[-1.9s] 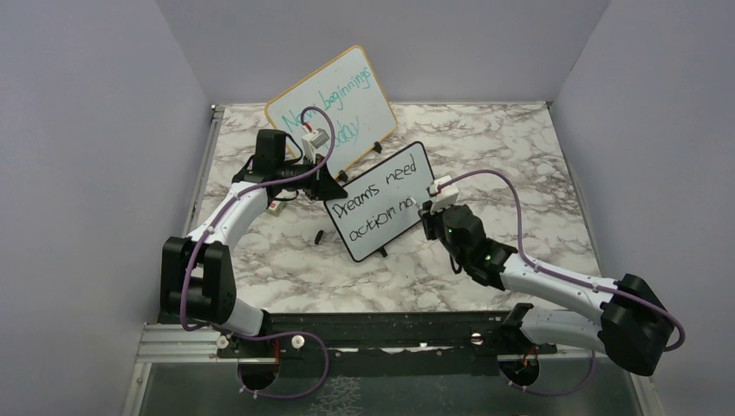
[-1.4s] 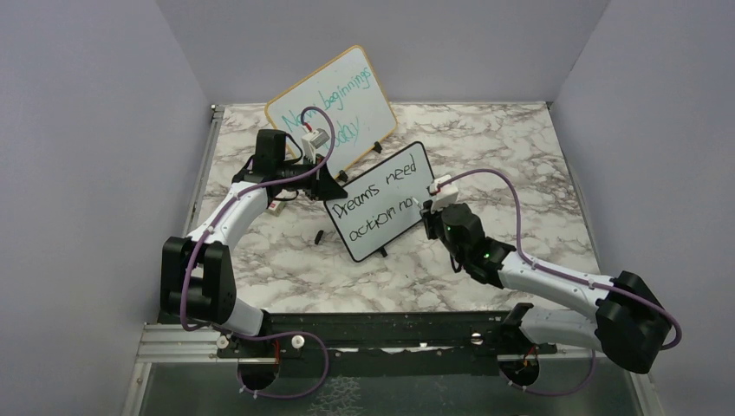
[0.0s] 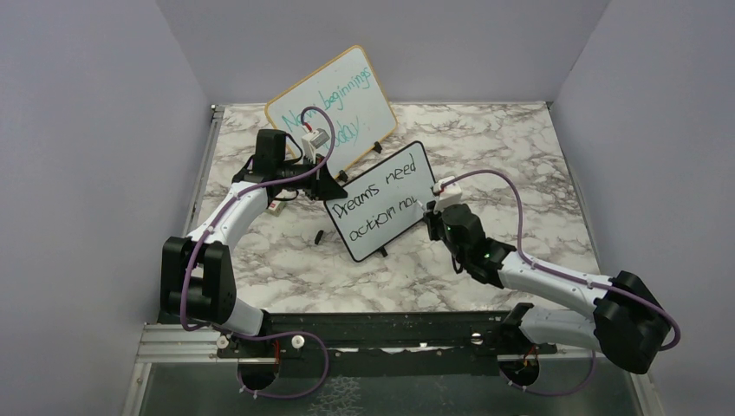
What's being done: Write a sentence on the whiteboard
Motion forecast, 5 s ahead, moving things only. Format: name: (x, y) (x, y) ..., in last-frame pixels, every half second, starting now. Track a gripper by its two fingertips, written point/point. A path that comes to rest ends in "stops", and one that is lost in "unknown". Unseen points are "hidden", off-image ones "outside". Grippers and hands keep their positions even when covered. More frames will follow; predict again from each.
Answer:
white marker pen: (431, 210) (432, 205) (433, 204) (435, 204) (436, 203) (436, 199) (439, 205) (441, 205) (444, 205) (460, 206) (467, 201)
robot's left gripper: (347, 193)/(347, 193) (347, 193)/(347, 193) (347, 193)/(347, 193) (347, 193)/(347, 193) (347, 193)/(347, 193) (347, 193)/(347, 193) (347, 193)/(347, 193) (347, 193)/(347, 193) (347, 192)/(347, 192) (338, 174)/(344, 177) (298, 177)/(327, 184)
robot's right gripper: (427, 212)/(430, 211) (427, 205)/(430, 204) (427, 205)/(430, 204) (430, 211)/(433, 210) (431, 202)/(434, 201) (431, 197)/(434, 196) (435, 207)/(438, 206) (435, 206)/(438, 205) (438, 206)/(441, 205) (455, 201)/(459, 201) (468, 197)/(472, 196)

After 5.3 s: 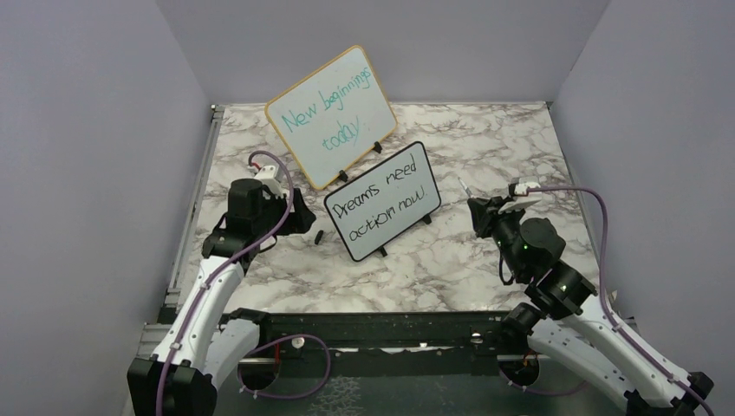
white marker pen: (472, 198) (472, 200) (472, 201) (470, 201) (469, 201) (469, 201) (469, 201) (450, 205) (409, 211) (367, 218) (354, 211)
black marker cap: (318, 237) (318, 237) (318, 237) (319, 238) (317, 241) (312, 244) (310, 245) (307, 236) (302, 210) (298, 182) (305, 181)
robot's left gripper: (290, 215)/(315, 215) (300, 231)/(313, 228) (316, 226)/(325, 225) (320, 231)/(326, 230) (312, 233)/(319, 232) (309, 238)/(315, 237) (309, 241)/(313, 241) (305, 235)/(307, 235) (299, 201)/(301, 200) (294, 177)/(295, 176) (300, 174)/(301, 173)
robot's right gripper: (472, 198)/(476, 197) (472, 199)/(476, 199) (471, 200)/(475, 200) (470, 200)/(474, 200) (470, 201)/(473, 200) (470, 201)/(473, 200) (469, 201)/(473, 200) (451, 206)/(454, 204) (411, 210)/(413, 208) (366, 221)/(368, 217) (349, 218)/(352, 215)

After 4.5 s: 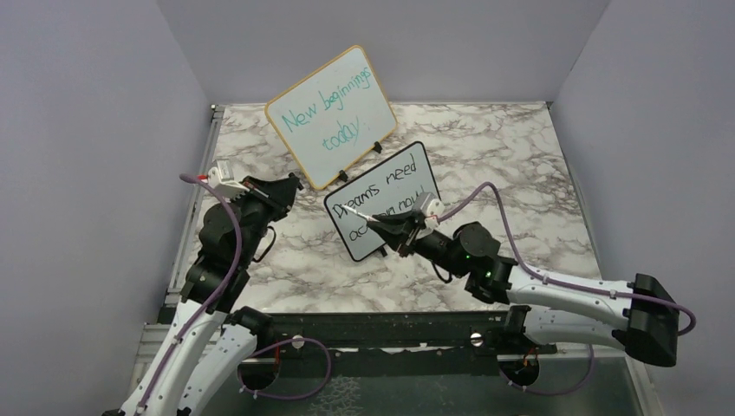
white marker pen: (367, 218) (355, 212) (343, 206) (342, 205) (341, 205) (339, 205) (337, 205) (336, 206) (338, 207) stops
black marker cap: (297, 182) (304, 181) (310, 180) (311, 180) (311, 179) (312, 180) (314, 182) (315, 183) (319, 185) (322, 188) (319, 193)
robot's left gripper: (293, 178)/(295, 177) (299, 174)/(300, 172) (309, 177)/(310, 176) (310, 177)/(310, 176) (310, 176)/(311, 175) (312, 178)/(313, 177) (317, 181)/(318, 179) (316, 182)/(316, 181) (318, 196)/(321, 190) (311, 191)/(318, 178) (312, 194)/(320, 180)
robot's right gripper: (369, 219)/(371, 216) (350, 218)/(353, 215) (342, 211)/(345, 208) (343, 211)/(346, 208) (341, 210)/(344, 207) (338, 209)/(341, 206) (336, 202)/(339, 200) (330, 203)/(334, 200) (335, 202)/(338, 199) (337, 210)/(340, 207) (334, 214)/(337, 211)

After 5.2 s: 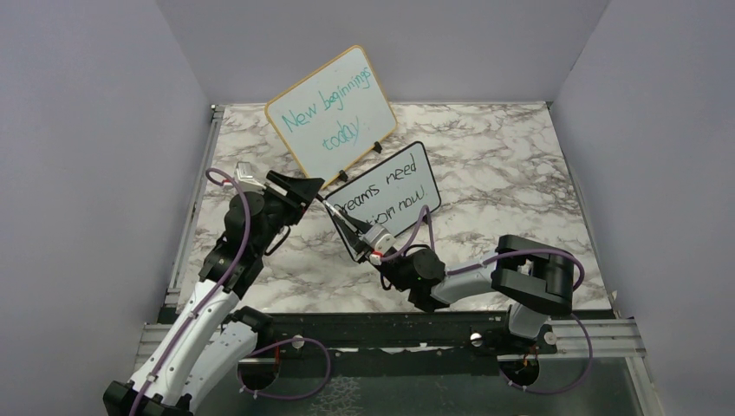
white marker pen: (336, 215) (335, 215) (338, 215) (340, 215) (341, 214) (334, 210) (330, 206) (369, 188) (438, 168) (473, 213) (464, 226)
black marker cap: (317, 195) (316, 198) (317, 197) (319, 196) (320, 195) (316, 192) (312, 189) (356, 170) (432, 149) (474, 196) (465, 209)
robot's left gripper: (313, 192)/(321, 179) (316, 196)/(323, 183) (309, 197)/(321, 178) (309, 193)/(320, 180) (321, 187)/(322, 185) (319, 183)/(319, 181) (312, 179)/(312, 178) (313, 196)/(317, 190) (274, 206)/(304, 199) (257, 215)/(292, 211) (253, 218)/(287, 214)
robot's right gripper: (333, 215)/(335, 212) (331, 216)/(334, 213) (334, 217)/(336, 214) (337, 216)/(340, 213) (337, 216)/(340, 213) (333, 210)/(336, 207) (327, 206)/(330, 203) (354, 191)/(357, 189) (439, 169)/(443, 168) (475, 214)/(479, 215) (472, 225)/(481, 230)

